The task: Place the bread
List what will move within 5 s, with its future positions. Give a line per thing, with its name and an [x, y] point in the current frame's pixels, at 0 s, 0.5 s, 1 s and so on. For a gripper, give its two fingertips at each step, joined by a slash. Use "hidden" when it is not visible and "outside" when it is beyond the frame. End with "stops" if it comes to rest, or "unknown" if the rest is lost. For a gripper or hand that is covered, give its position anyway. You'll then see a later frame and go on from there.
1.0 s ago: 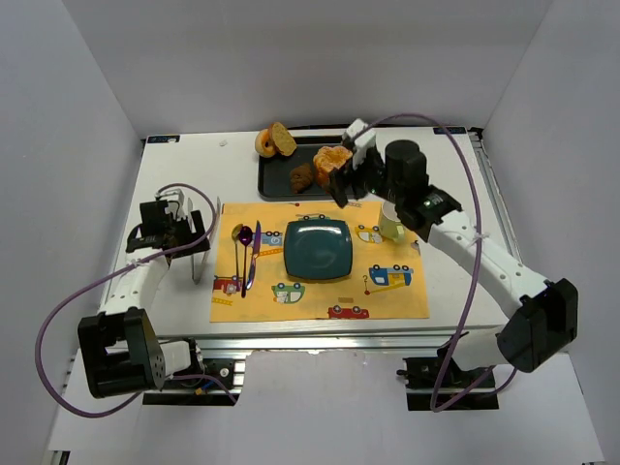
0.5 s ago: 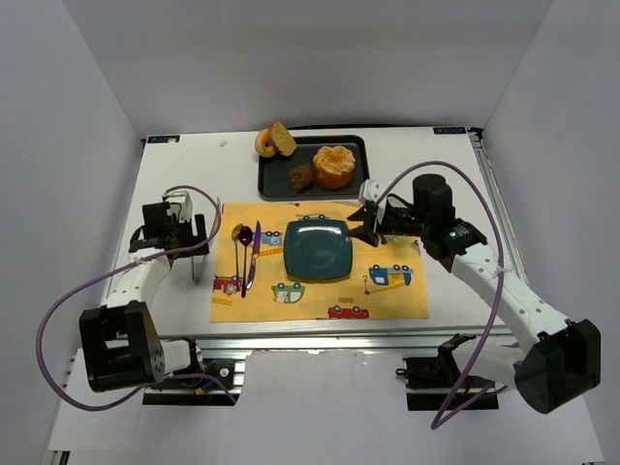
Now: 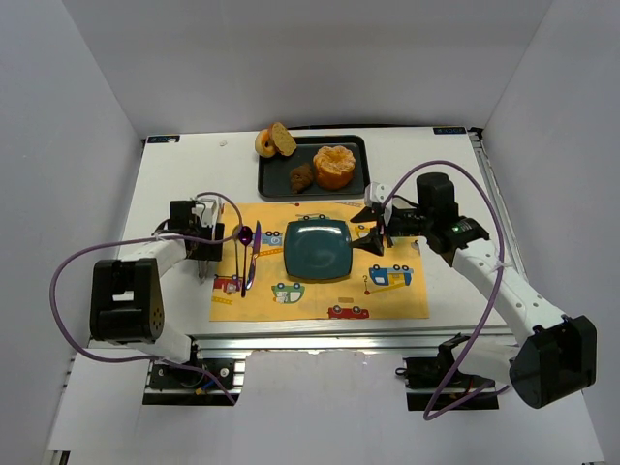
metal tongs: [206, 238] [207, 226] [226, 194] [257, 151] [263, 156] [262, 155] [263, 152] [263, 144] [264, 150] [265, 150] [261, 148]
robot's left gripper: [195, 253]/[218, 255] [204, 243]/[207, 243] [230, 194]/[233, 194] [264, 163]/[267, 162] [261, 166]/[269, 165] [260, 164]/[268, 163] [259, 159]/[269, 158] [258, 149]/[267, 149] [260, 158]/[269, 158] [263, 158]/[268, 158] [261, 152]/[265, 152]
robot's right gripper: [348, 243]/[350, 221] [355, 238]/[358, 216] [360, 232]/[366, 211] [365, 233]/[371, 212] stops

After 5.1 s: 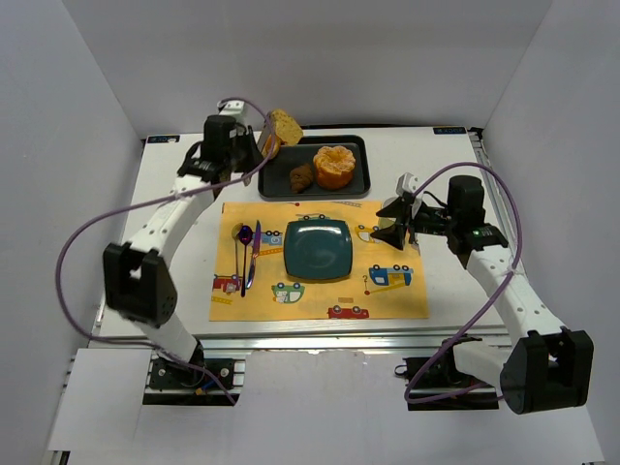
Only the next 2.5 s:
bread slice: [286, 127] [318, 214] [324, 234] [320, 239] stops
metal tongs: [260, 147] [270, 232] [276, 247] [273, 246] [236, 233] [187, 221]
robot's left gripper: [258, 157]/[262, 157] [266, 242]/[269, 241] [270, 260]/[274, 259] [265, 260]/[273, 260] [252, 238]/[254, 238] [185, 242]/[188, 242]
robot's right gripper: [370, 233]/[376, 214] [372, 231]/[378, 214] [372, 233]/[378, 214] [372, 233]/[378, 214] [372, 234]/[378, 214] [370, 224]/[384, 201]

